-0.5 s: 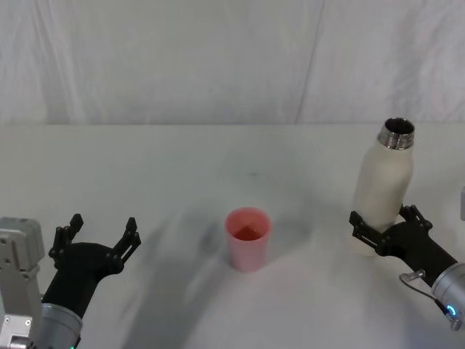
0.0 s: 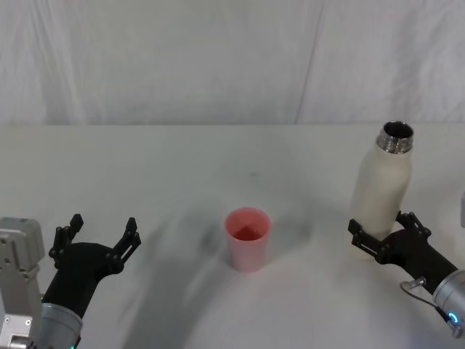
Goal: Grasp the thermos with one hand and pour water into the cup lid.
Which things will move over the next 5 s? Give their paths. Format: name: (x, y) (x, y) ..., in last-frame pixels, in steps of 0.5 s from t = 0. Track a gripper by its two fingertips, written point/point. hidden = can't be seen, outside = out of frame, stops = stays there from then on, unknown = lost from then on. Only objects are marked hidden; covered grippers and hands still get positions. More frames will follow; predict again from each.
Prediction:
robot's right gripper: (350, 219)/(388, 207) (354, 230)/(391, 218) (360, 228)/(398, 215) (375, 224)/(415, 212) (388, 214)/(430, 203) (394, 216)/(438, 205) (386, 218)/(432, 207) (367, 217)/(412, 202) (370, 224)/(417, 209) (368, 233)/(414, 219) (368, 232)/(415, 218)

